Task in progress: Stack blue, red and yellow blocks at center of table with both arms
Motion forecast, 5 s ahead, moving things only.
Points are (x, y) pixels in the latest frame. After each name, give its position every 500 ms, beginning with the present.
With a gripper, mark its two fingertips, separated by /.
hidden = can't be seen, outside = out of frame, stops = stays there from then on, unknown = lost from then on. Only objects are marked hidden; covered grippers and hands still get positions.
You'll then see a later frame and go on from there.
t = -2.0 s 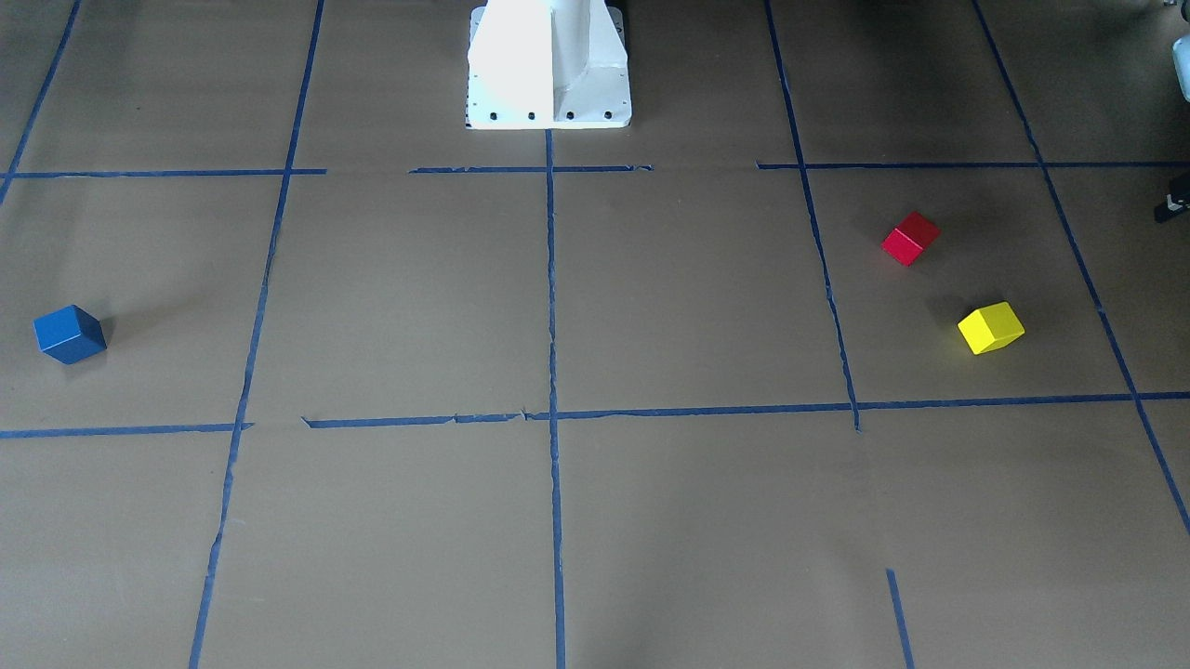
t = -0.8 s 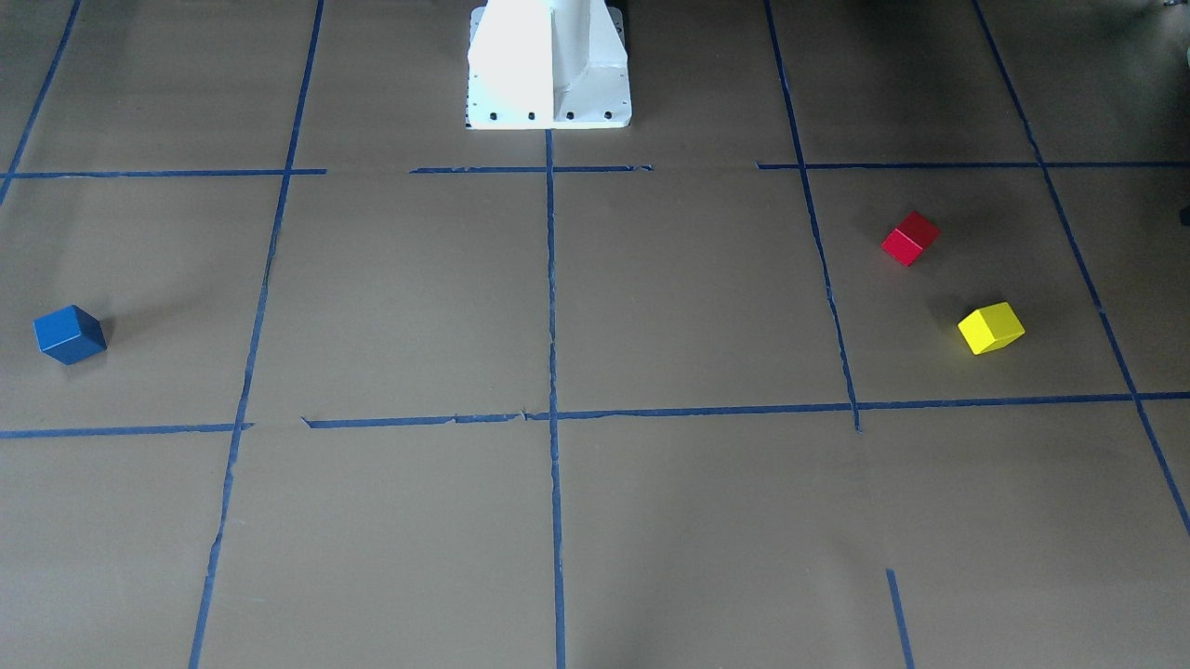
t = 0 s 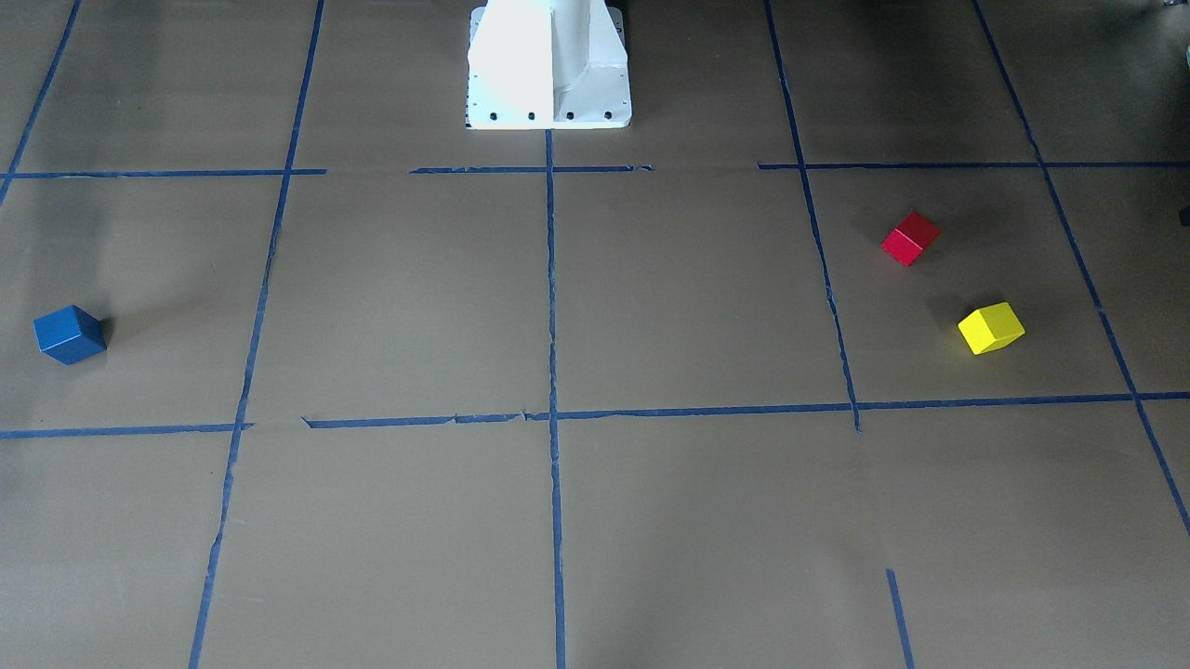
blue block: (71, 334) (71, 334) (71, 334) (71, 334) (128, 346) (341, 316) (504, 297) (565, 303) (556, 299) stops
robot's left gripper: outside/(1174, 226) outside/(1175, 224) outside/(1176, 224) outside/(1176, 223) outside/(1176, 222) outside/(1176, 222) outside/(1176, 222) outside/(1176, 221) outside/(1176, 221) outside/(1176, 221) outside/(1141, 232)
robot's right gripper: outside (52, 295)/outside (90, 319)/(20, 349) (98, 326)/(33, 354) (182, 339)/(143, 356) (431, 300)/(394, 307) (564, 301)/(527, 301) (586, 310)/(549, 308) (573, 308)/(536, 306) (575, 306)/(530, 304) (569, 285)/(504, 285)

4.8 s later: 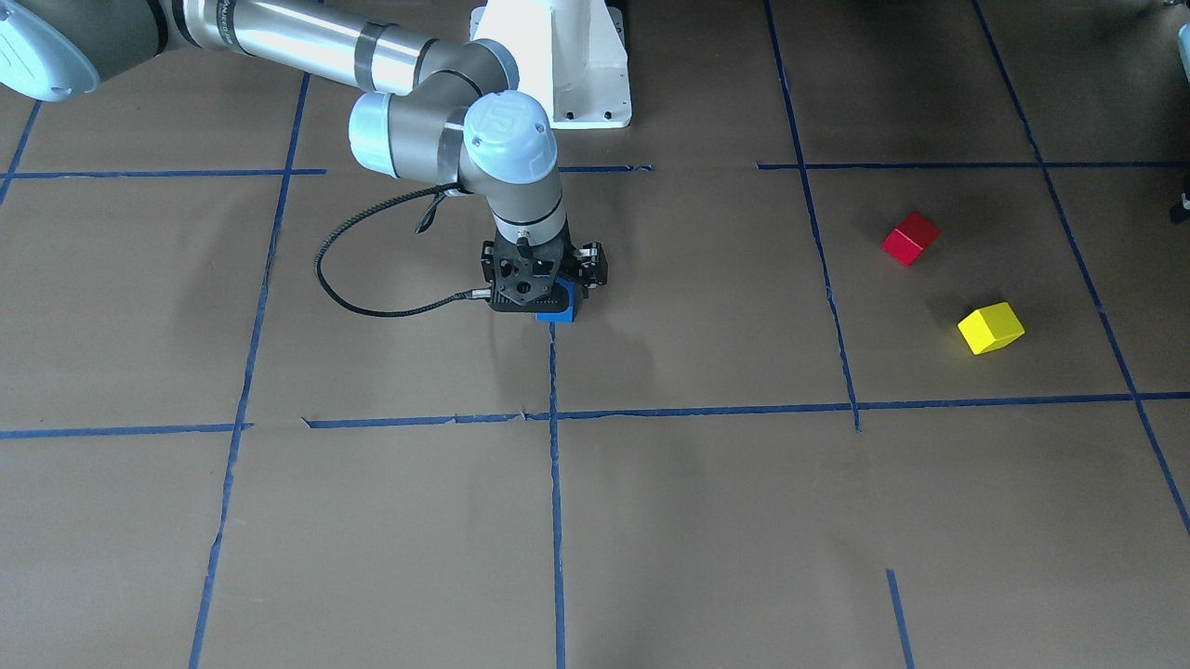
red block: (911, 238) (911, 238) (911, 238) (911, 238) (911, 238) (911, 238) (911, 238) (857, 245) (803, 252) (713, 260) (607, 269)
robot's left gripper: outside/(1166, 224) (1124, 260)/(1061, 251) (1016, 250)/(965, 263) (955, 233)/(917, 261) (934, 222)/(900, 254) (925, 221)/(891, 252) (924, 222)/(889, 253) (907, 232)/(883, 252) (837, 248)/(814, 262) (677, 234)/(643, 239) (595, 256)/(554, 255)
robot's right gripper: (584, 297)/(520, 296) (496, 253)/(425, 259) (431, 234)/(359, 244) (424, 236)/(352, 245) (425, 234)/(354, 243) (425, 234)/(353, 243) (423, 234)/(351, 243) (420, 235)/(348, 244) (394, 229)/(322, 237) (300, 229)/(226, 239) (229, 235)/(152, 246)

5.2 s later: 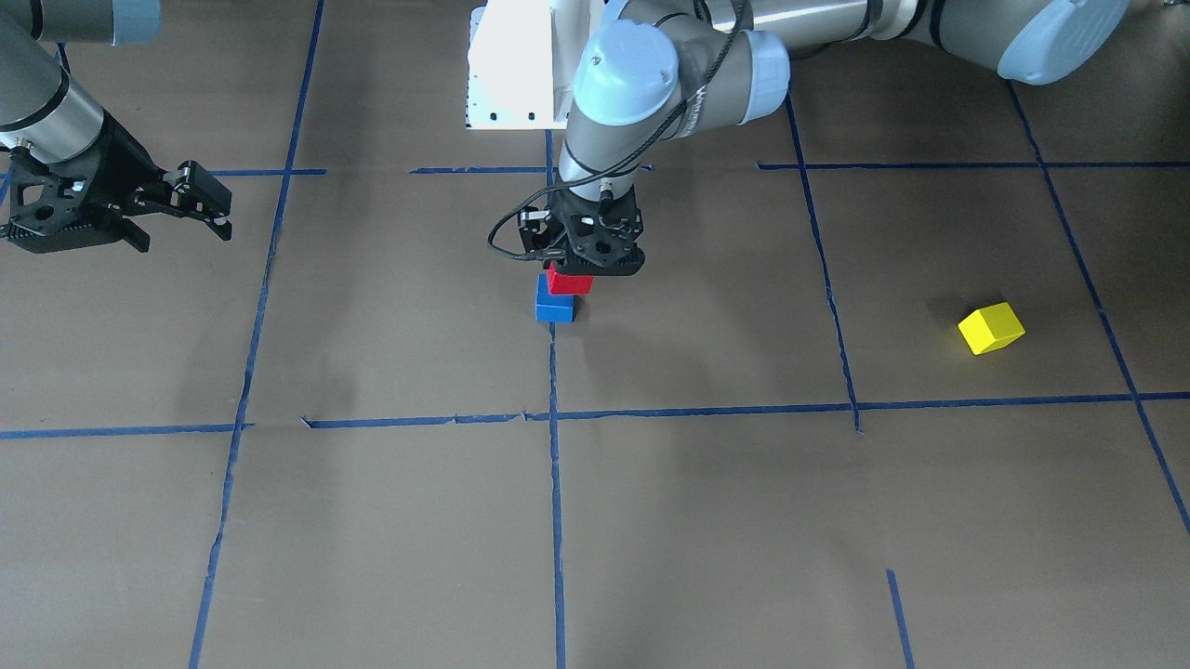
robot's left gripper: (582, 266)/(541, 266) (566, 283)/(525, 284) (566, 282)/(527, 283) (569, 283)/(526, 285) (584, 278)/(516, 280) (662, 242)/(589, 236) (851, 240)/(776, 231) (991, 254)/(920, 260) (1046, 279)/(983, 296) (1045, 293)/(989, 310) (1044, 305)/(990, 323)

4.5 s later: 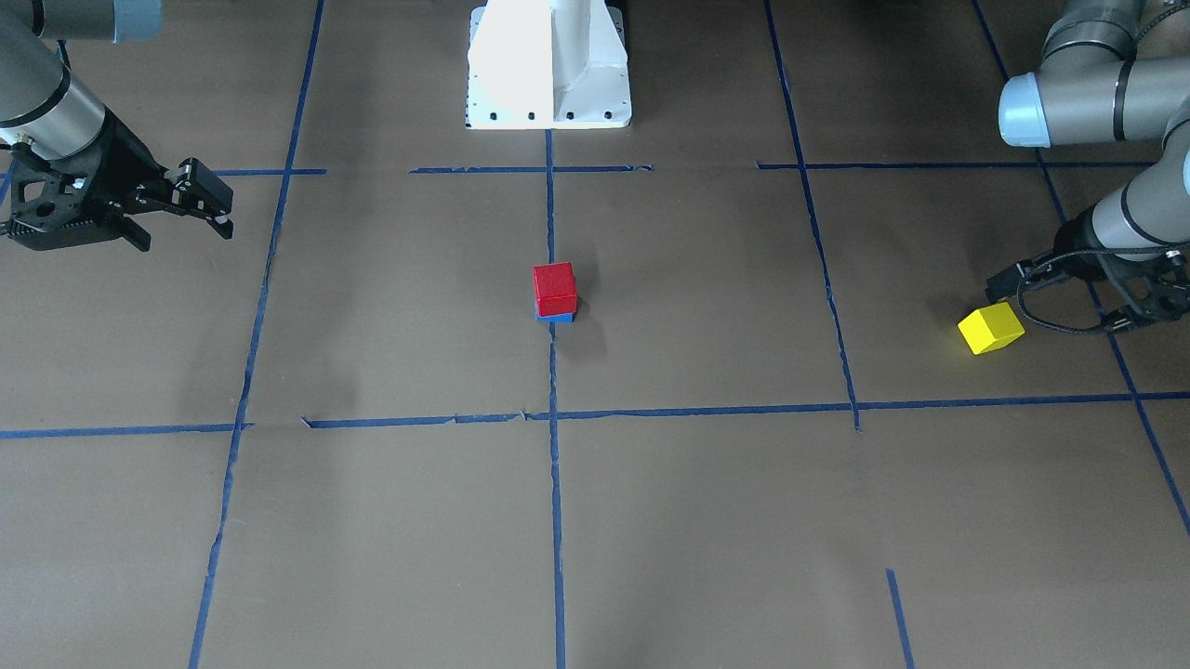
yellow block: (991, 327) (991, 327) (991, 327) (984, 329) (962, 335) (941, 342) (826, 315) (664, 271) (573, 268) (556, 269) (556, 269)
robot's left gripper: (1045, 293)/(989, 310) (1044, 305)/(990, 323) (1041, 314)/(989, 331) (1033, 321)/(983, 340) (1006, 321)/(958, 337) (953, 327)/(922, 334) (851, 324)/(814, 328) (663, 257)/(621, 260) (585, 254)/(541, 251) (569, 262)/(526, 255) (570, 259)/(528, 252)

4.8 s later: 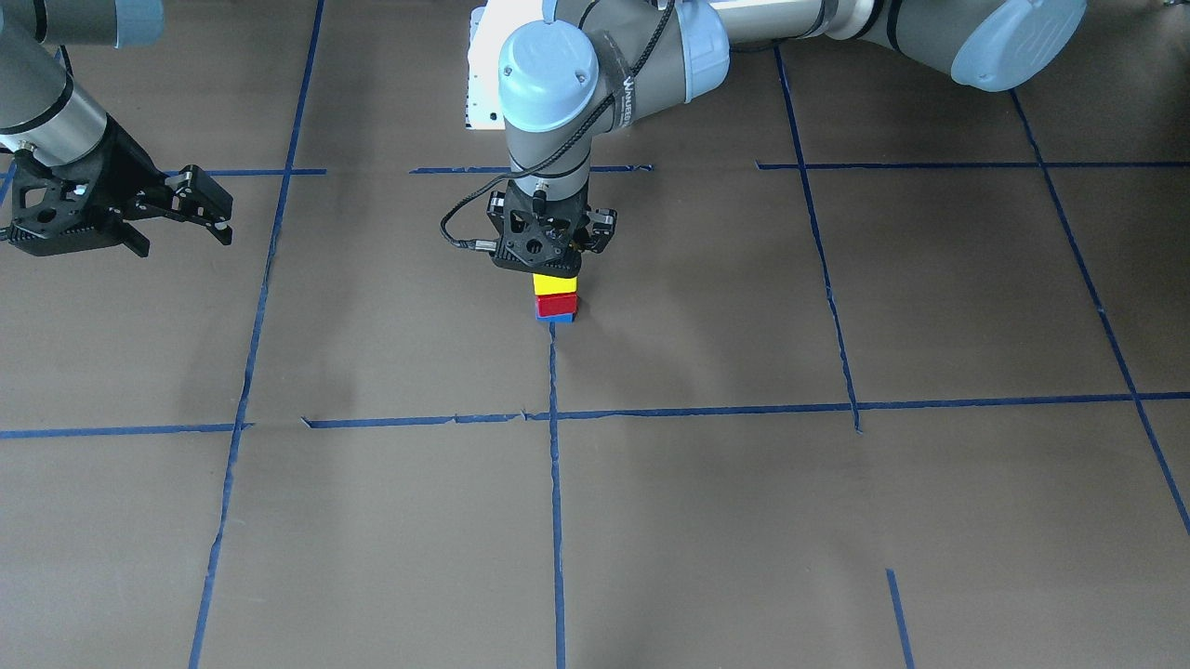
robot's left gripper: (569, 260)/(527, 253) (579, 260)/(520, 250) (610, 231)/(537, 217) (777, 203)/(702, 183) (1062, 209)/(979, 185) outside outside outside outside outside outside
robot's right gripper: (225, 240)/(147, 252) (226, 241)/(148, 252) (222, 242)/(144, 253) (130, 246)/(46, 258) outside outside outside outside stops

